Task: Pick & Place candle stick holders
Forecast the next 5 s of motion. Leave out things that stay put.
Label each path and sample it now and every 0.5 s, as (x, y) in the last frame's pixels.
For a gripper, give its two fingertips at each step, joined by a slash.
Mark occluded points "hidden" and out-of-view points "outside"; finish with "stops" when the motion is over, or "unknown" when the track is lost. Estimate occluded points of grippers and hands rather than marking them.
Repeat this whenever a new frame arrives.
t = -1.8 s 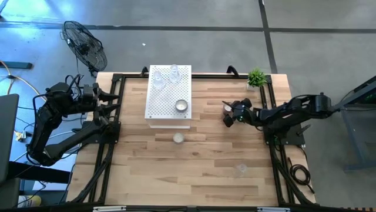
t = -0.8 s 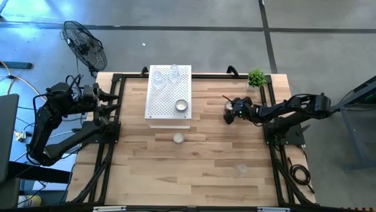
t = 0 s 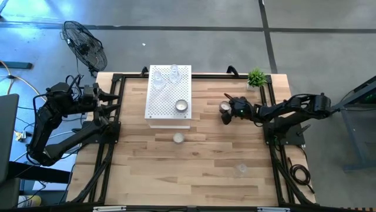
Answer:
round tealight candle holder: (224, 107) (215, 108) (208, 106) (204, 98) (202, 85) (193, 90) (192, 96) (190, 107) (190, 113) stops
robot's left gripper: (120, 98)/(121, 105) (120, 96)/(121, 103) (120, 96)/(121, 103) (120, 96)/(121, 103) (120, 96)/(121, 103) (124, 97)/(124, 104) (145, 90)/(144, 97) (169, 103)/(166, 111) (176, 109)/(175, 118) (178, 114)/(178, 120) (185, 111)/(185, 117)
robot's right gripper: (220, 110)/(226, 104) (212, 111)/(217, 104) (204, 112)/(209, 102) (199, 102)/(204, 91) (198, 92)/(202, 82) (189, 95)/(192, 85) (189, 102)/(190, 91) (187, 114)/(188, 102) (187, 120)/(187, 108) stops

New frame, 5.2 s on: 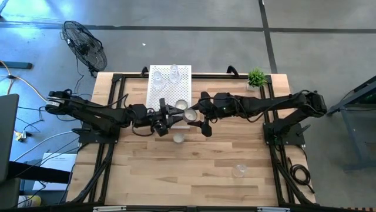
round tealight candle holder: (190, 115) (190, 115) (190, 115) (189, 113) (188, 111) (183, 106) (171, 97) (156, 94) (155, 102) (157, 105) (159, 103)
robot's left gripper: (185, 112)/(185, 118) (185, 115)/(185, 120) (188, 116)/(187, 120) (190, 112)/(190, 117) (188, 110)/(187, 114) (182, 103)/(182, 106) (170, 96)/(170, 99) (152, 90)/(153, 94) (156, 106)/(156, 109) (153, 107)/(153, 110) (154, 103)/(154, 106)
robot's right gripper: (187, 122)/(187, 110) (187, 122)/(188, 110) (188, 123)/(188, 111) (187, 123)/(187, 111) (187, 123)/(187, 110) (191, 123)/(191, 110) (194, 125)/(195, 112) (195, 131)/(196, 117) stops

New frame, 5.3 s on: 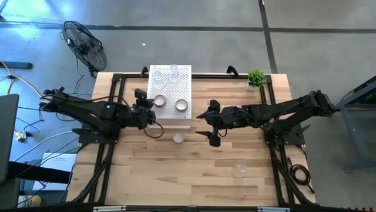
robot's left gripper: (154, 99)/(154, 102) (156, 131)/(155, 135) (158, 135)/(156, 139) (164, 135)/(161, 146) (167, 133)/(161, 151) (169, 135)/(163, 153) stops
robot's right gripper: (196, 132)/(196, 119) (199, 139)/(197, 126) (206, 148)/(206, 135) (213, 154)/(214, 142) (229, 158)/(235, 149) (237, 170)/(245, 163) (237, 173)/(246, 166) stops

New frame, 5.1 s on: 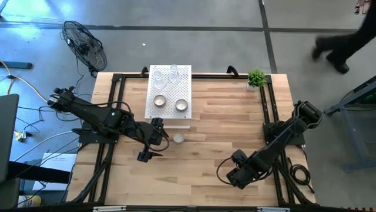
clear glass candlestick holder: hidden hidden hidden hidden (206, 143) (196, 109) (186, 87) (182, 83) (182, 85) (182, 87) (182, 88)
robot's left gripper: (169, 137)/(163, 155) (169, 137)/(162, 155) (169, 137)/(162, 155) (161, 130)/(154, 149) (155, 118)/(151, 137) (157, 114)/(154, 134) (150, 103)/(150, 123) (147, 98)/(148, 118) (143, 96)/(145, 117) stops
robot's right gripper: (237, 173)/(244, 168) (237, 172)/(242, 168) (228, 166)/(232, 161) (218, 157)/(222, 152) (212, 147)/(215, 141) (202, 114)/(205, 107) (193, 90)/(196, 84) (187, 85)/(189, 79) (186, 89)/(189, 83) stops

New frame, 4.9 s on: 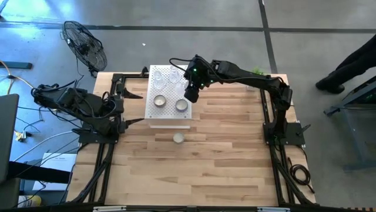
robot's left gripper: (143, 98)/(144, 118) (143, 98)/(144, 118) (143, 99)/(144, 119) (143, 101)/(143, 122) (143, 104)/(142, 124) (143, 105)/(142, 125) (148, 118)/(144, 137) (167, 130)/(165, 147) (161, 124)/(166, 138) (163, 131)/(170, 145) (175, 134)/(181, 147)
robot's right gripper: (186, 90)/(188, 85) (184, 90)/(187, 84) (182, 91)/(185, 85) (179, 92)/(181, 86) (176, 89)/(178, 83) (174, 87)/(176, 80) (183, 105)/(184, 96) (202, 127)/(204, 118) (208, 136)/(211, 127) (207, 150)/(210, 142) (208, 157)/(211, 148)

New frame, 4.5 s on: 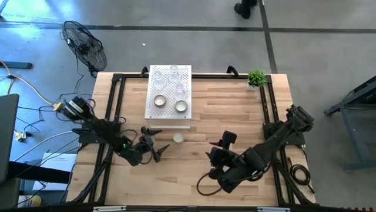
pale frosted tealight holder: (179, 138) (179, 138) (180, 139) (180, 139) (180, 139) (180, 138) (176, 135) (170, 131) (165, 127) (164, 122) (164, 116)
robot's left gripper: (163, 131)/(170, 145) (175, 134)/(181, 147) (177, 133)/(182, 147) (178, 132)/(184, 144) (179, 132)/(184, 145) (179, 134)/(183, 142) (183, 138)/(185, 148) (177, 138)/(182, 148) (163, 125)/(172, 133) (161, 115)/(171, 121) (161, 110)/(171, 115)
robot's right gripper: (207, 150)/(210, 142) (208, 157)/(211, 148) (209, 158)/(211, 149) (208, 157)/(211, 149) (208, 157)/(211, 149) (208, 157)/(211, 148) (208, 157)/(211, 148) (211, 164)/(214, 154) (215, 169)/(217, 159) (217, 171)/(219, 162) (217, 172)/(219, 163)

